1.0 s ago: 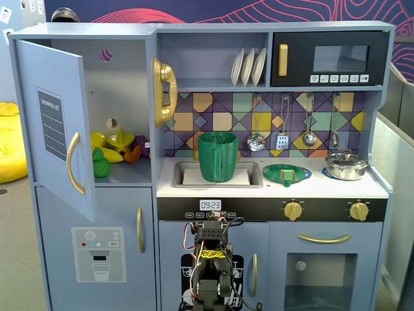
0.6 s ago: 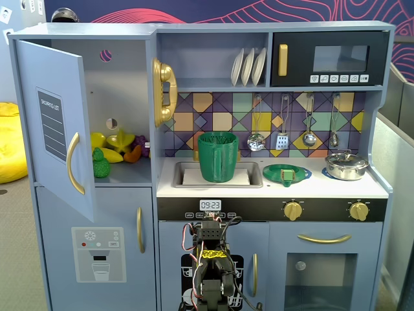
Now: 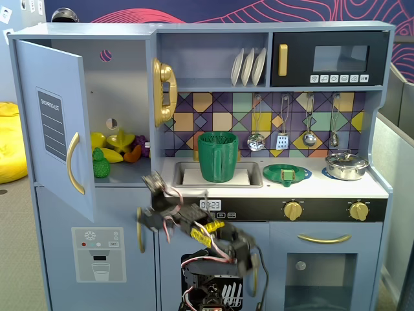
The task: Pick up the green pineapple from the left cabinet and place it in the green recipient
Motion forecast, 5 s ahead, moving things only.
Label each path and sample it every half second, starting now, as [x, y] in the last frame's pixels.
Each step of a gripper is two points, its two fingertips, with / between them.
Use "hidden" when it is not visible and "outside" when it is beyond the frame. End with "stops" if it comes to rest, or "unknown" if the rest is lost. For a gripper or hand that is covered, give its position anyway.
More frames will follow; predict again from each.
green toy pineapple: [100, 163] [100, 163] [100, 163] [100, 163] [100, 163] [100, 163] [102, 164] [156, 148] hidden hidden hidden
gripper: [144, 207]/[144, 208] [120, 169]/[108, 175] [123, 156]/[110, 161] [117, 151]/[102, 156] [111, 153]/[96, 158] [105, 152]/[91, 156] [105, 152]/[100, 155] [162, 137]/[157, 140] [212, 129]/[206, 130] [225, 120]/[220, 121] [226, 122]/[214, 123]

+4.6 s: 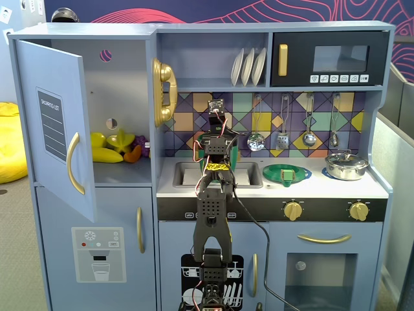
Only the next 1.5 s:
gripper: [227, 121]/[222, 122] [226, 122]/[213, 122] [226, 116]/[213, 118] [221, 210]/[211, 210]

